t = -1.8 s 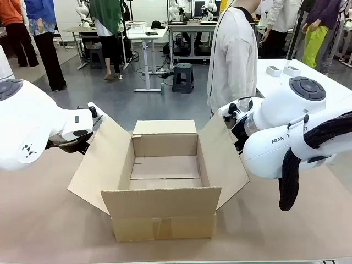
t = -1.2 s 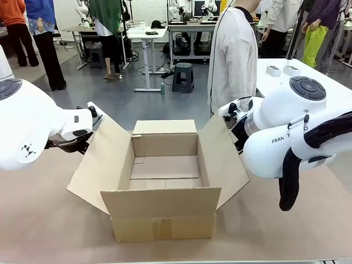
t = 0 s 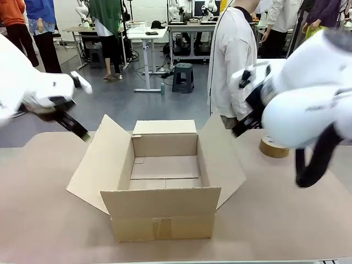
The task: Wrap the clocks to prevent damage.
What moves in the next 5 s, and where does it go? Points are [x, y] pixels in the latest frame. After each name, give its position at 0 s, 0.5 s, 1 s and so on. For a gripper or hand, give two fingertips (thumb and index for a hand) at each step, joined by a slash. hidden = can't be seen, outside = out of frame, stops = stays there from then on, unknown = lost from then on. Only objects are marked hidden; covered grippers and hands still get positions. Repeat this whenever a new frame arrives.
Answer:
white digital clock: hidden [273, 71] [273, 71] [275, 70] [277, 69] [295, 86] [295, 86] [295, 86] [295, 86] hidden hidden
white digital clock: hidden [292, 71] hidden hidden [302, 78] [307, 86] [307, 86] hidden hidden hidden hidden
hand on the left: outside [249, 99]/[245, 107] outside outside [307, 76]/[313, 76] [330, 85]/[335, 89] [345, 94]/[349, 99] [337, 96]/[341, 100] [325, 92]/[329, 97] [322, 90]/[327, 94] [319, 89]/[324, 92]
hand on the right: outside outside outside [270, 70]/[279, 68] [276, 74]/[284, 73] outside outside outside [291, 73]/[296, 71] [290, 75]/[293, 72] [289, 76]/[291, 73]
robot's left gripper: [89, 141]/[72, 129] [57, 101]/[39, 88] [60, 101]/[45, 88] [27, 89]/[39, 81] [5, 89]/[22, 82] [7, 88]/[22, 81] [14, 88]/[22, 83] [18, 90]/[21, 88] [20, 90]/[20, 90] [36, 82]/[36, 82] [76, 107]/[76, 107]
robot's right gripper: [252, 123]/[233, 136] [303, 79]/[278, 93] [297, 83]/[273, 96] [304, 69]/[297, 73] [308, 73]/[309, 78] [313, 73]/[314, 78] [309, 81]/[308, 82] [304, 83]/[304, 84] [304, 85]/[304, 85] [282, 85]/[282, 85] [228, 103]/[228, 103]

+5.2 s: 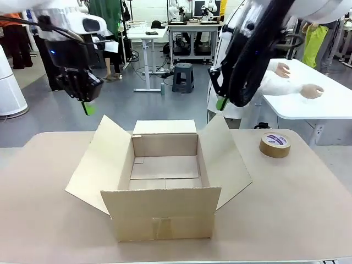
white digital clock: hidden hidden hidden hidden hidden hidden hidden hidden hidden [213, 99] [203, 97]
white digital clock: hidden hidden hidden hidden hidden hidden hidden hidden hidden [215, 106] [203, 105]
clear bubble wrap: [294, 89] [294, 89] [294, 85] [293, 88] hidden hidden hidden hidden hidden [215, 100] [203, 97]
hand on the left: [318, 89]/[323, 91] [314, 90]/[312, 97] [301, 76]/[307, 81] [310, 83]/[311, 88] outside outside outside outside outside [205, 90]/[201, 100] [191, 88]/[186, 99]
hand on the right: [289, 77]/[290, 73] [283, 80]/[287, 73] [286, 76]/[295, 73] outside outside outside outside outside outside outside [212, 91]/[218, 101]
robot's left gripper: [92, 113]/[92, 113] [96, 113]/[96, 113] [101, 120]/[101, 120] [98, 136]/[98, 136] [93, 145]/[93, 145] [98, 154]/[97, 154] [99, 165]/[99, 165] stops
robot's right gripper: [219, 110]/[218, 110] [217, 112]/[217, 112] [214, 127]/[213, 127] [218, 142]/[218, 142] [232, 151]/[232, 151] [233, 163]/[233, 163] [231, 166]/[231, 166] stops

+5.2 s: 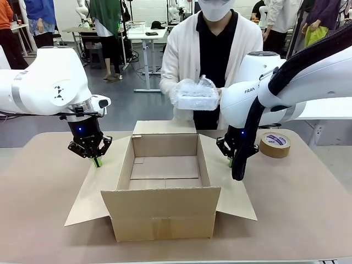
white digital clock: [195, 96] [169, 133] [168, 162] [168, 185] stops
white digital clock: [195, 104] [170, 142] hidden hidden hidden hidden hidden hidden hidden hidden hidden
clear bubble wrap: [195, 95] [169, 128] [168, 154] [167, 174] [171, 170] [172, 170] [172, 171] [172, 173] [172, 174] stops
hand on the left: [182, 87]/[176, 99] [158, 107]/[147, 120] [158, 136]/[147, 150] [154, 141]/[147, 156] outside outside outside outside outside [159, 102]/[161, 111] [156, 131]/[151, 143]
hand on the right: [212, 91]/[218, 101] [179, 105]/[194, 117] [173, 133]/[185, 142] [169, 137]/[177, 145] outside outside outside outside outside [169, 134]/[170, 144] [168, 133]/[170, 145]
robot's left gripper: [99, 165]/[99, 165] [99, 165]/[99, 165] [99, 165]/[99, 165] [99, 165]/[99, 165] [99, 165]/[99, 165] [99, 165]/[99, 165] [91, 155]/[91, 155] [48, 132]/[48, 132] [17, 134]/[17, 134] [17, 135]/[17, 135] outside
robot's right gripper: [231, 166]/[231, 166] [231, 166]/[231, 166] [231, 166]/[231, 166] [231, 166]/[231, 166] [231, 166]/[231, 166] [231, 166]/[231, 166] [240, 156]/[240, 156] [257, 148]/[257, 148] [257, 148]/[257, 148] [265, 146]/[265, 146] [276, 143]/[276, 143]

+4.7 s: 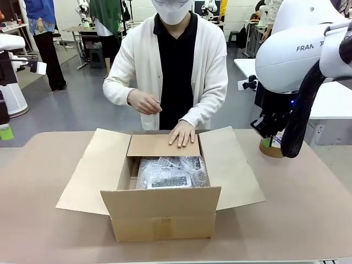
hand on the left: [159, 102]/[161, 111] [156, 143]/[146, 157] [157, 157]/[141, 173] [157, 163]/[141, 180] [157, 164]/[141, 180] stops
hand on the right: [169, 134]/[170, 144] [168, 133]/[170, 145] [167, 133]/[170, 146] [183, 113]/[184, 121] outside outside outside outside outside outside outside
robot's left gripper: [9, 139]/[9, 139] outside outside outside stops
robot's right gripper: [266, 145]/[266, 145] [284, 147]/[284, 147] [314, 157]/[314, 157] [314, 155]/[314, 155] [315, 155]/[315, 155] [315, 155]/[315, 155] [315, 155]/[315, 155] [315, 155]/[315, 155] [315, 155]/[315, 155] [302, 154]/[302, 154] [279, 149]/[279, 149]

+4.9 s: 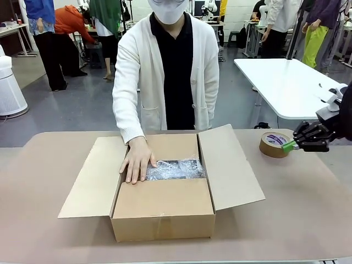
brown cardboard box: [163, 182] [163, 182] [163, 182] [163, 182] [162, 182] [157, 184] [153, 185] [149, 186] stops
robot's right gripper: [283, 150]/[283, 150] [279, 147]/[279, 148] [265, 157]/[265, 157] [244, 168]/[244, 168] [229, 159]/[229, 159] [210, 154]/[210, 154] [195, 161]/[195, 161] [190, 169]/[190, 169] stops

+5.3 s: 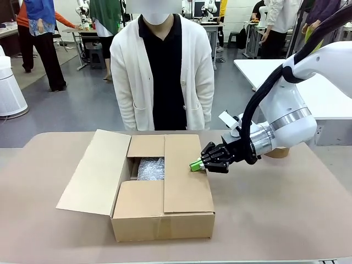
brown cardboard box: [149, 185] [149, 185] [149, 185] [149, 185] [149, 185] [149, 185] [149, 184] [156, 184] [160, 185] [163, 187] [164, 188]
robot's left gripper: outside [2, 149]/[2, 149] [1, 149]/[1, 149] [23, 154]/[23, 154] [55, 173]/[56, 173] [76, 177]/[76, 177] [93, 167]/[93, 167] [109, 149]/[109, 149] [123, 159]/[123, 159] [135, 159]/[135, 159] [140, 164]/[140, 164]

